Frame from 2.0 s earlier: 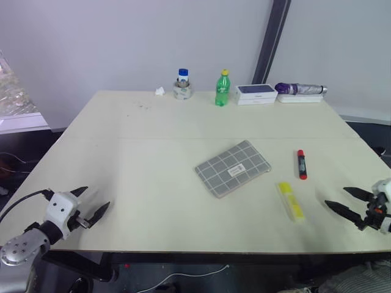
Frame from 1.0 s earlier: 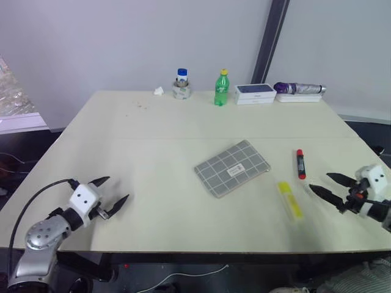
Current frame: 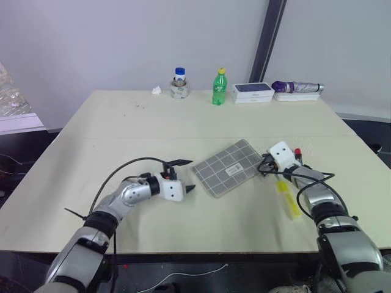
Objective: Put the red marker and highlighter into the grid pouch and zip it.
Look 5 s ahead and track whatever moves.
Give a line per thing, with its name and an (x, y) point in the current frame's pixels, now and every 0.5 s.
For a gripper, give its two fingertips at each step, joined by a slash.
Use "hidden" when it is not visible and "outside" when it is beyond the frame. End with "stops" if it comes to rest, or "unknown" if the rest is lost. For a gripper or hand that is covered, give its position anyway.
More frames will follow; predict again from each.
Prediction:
gray grid pouch: (230, 168) (230, 170) (228, 172) (228, 172) (228, 171) (227, 165) (222, 162) (214, 155) (207, 153) (205, 155) (204, 157)
left gripper: (193, 161)/(195, 185) (206, 164)/(205, 189) (193, 165)/(192, 190) (217, 178)/(214, 204) (216, 170)/(212, 195) (215, 179)/(212, 184) (208, 172)/(206, 177) (196, 163)/(194, 168) (187, 161)/(186, 167) (187, 163)/(185, 169) (186, 165)/(184, 171)
right gripper: (261, 156)/(265, 154) (258, 154)/(261, 153) (257, 153)/(260, 151) (257, 153)/(260, 151) (257, 153)/(260, 151) (255, 152)/(258, 150) (251, 149)/(261, 143) (248, 151)/(264, 138) (244, 158)/(258, 146) (237, 158)/(246, 150) (230, 157)/(234, 154)

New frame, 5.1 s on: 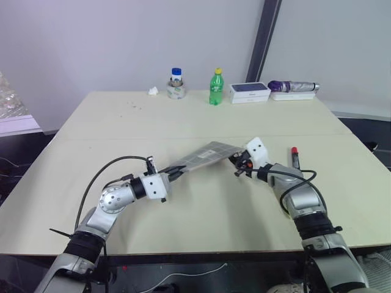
gray grid pouch: (203, 157) (204, 162) (211, 166) (209, 166) (206, 164) (208, 164) (208, 161) (208, 159) (207, 157) (212, 161) (213, 164)
yellow highlighter: (287, 198) hidden hidden hidden (288, 199) (287, 198) (271, 187) (256, 178) (241, 169) (241, 174) (250, 172)
left gripper: (186, 165)/(184, 172) (190, 175)/(188, 181) (192, 175)/(190, 181) (191, 175)/(189, 181) (189, 174)/(187, 180) (191, 173)/(189, 180) (191, 169)/(189, 175) (191, 170)/(189, 176) (191, 171)/(189, 177) (191, 173)/(190, 178) (188, 175)/(188, 180)
right gripper: (229, 157)/(232, 155) (214, 169)/(218, 165) (203, 183)/(205, 179) (214, 193)/(221, 181) (240, 200)/(254, 180) (273, 198)/(290, 192) (264, 189)/(272, 185) (250, 180)/(258, 174) (235, 172)/(243, 164) (234, 177)/(241, 170) (244, 176)/(252, 168)

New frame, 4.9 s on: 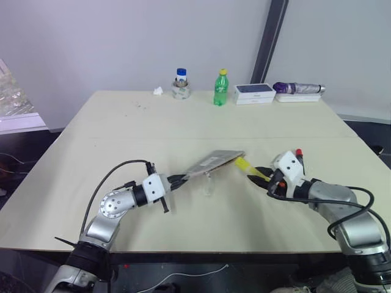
gray grid pouch: (212, 163) (214, 167) (214, 172) (214, 181) (211, 177) (213, 175) (214, 172) (214, 171) (214, 170) (213, 172) (213, 176)
yellow highlighter: (253, 172) (238, 174) (224, 176) (218, 184) (213, 182) hidden hidden hidden hidden hidden hidden
red marker: (301, 164) (300, 163) (299, 163) (301, 164) (302, 164) (300, 163) (298, 162) (256, 163) (254, 184) (236, 182) (216, 183)
left gripper: (188, 175)/(188, 179) (190, 179)/(189, 184) (193, 186)/(190, 192) (197, 189)/(193, 195) (189, 186)/(185, 192) (192, 185)/(188, 191) (194, 185)/(191, 190) (197, 184)/(193, 190) (195, 182)/(192, 188) (194, 186)/(191, 191) (194, 189)/(190, 195)
right gripper: (247, 175)/(255, 167) (233, 178)/(239, 170) (220, 181)/(222, 172) (217, 190)/(223, 180) (227, 187)/(233, 159) (255, 179)/(262, 162) (283, 171)/(290, 164) (259, 174)/(266, 168) (261, 194)/(266, 187) (240, 187)/(242, 179) (216, 187)/(219, 180)

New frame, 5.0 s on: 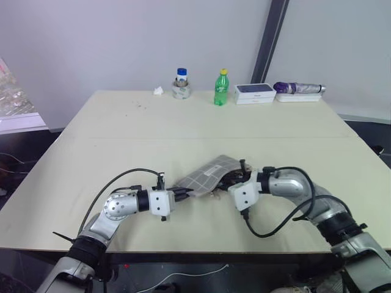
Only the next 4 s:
gray grid pouch: (213, 176) (214, 177) (215, 176) (214, 171) (212, 174) (210, 175) (205, 179) stops
left gripper: (194, 189)/(190, 195) (194, 189)/(191, 195) (195, 188)/(191, 193) (196, 183)/(192, 189) (192, 188)/(188, 194) (189, 191)/(185, 197) (154, 172)/(167, 194) (97, 169)/(119, 187) (90, 175)/(113, 192)
right gripper: (216, 187)/(219, 180) (222, 188)/(225, 167) (223, 191)/(232, 164) (206, 208)/(220, 191) (232, 189)/(240, 180) (253, 173)/(256, 170) (249, 178)/(265, 166) (268, 184)/(283, 167) (266, 185)/(280, 168)

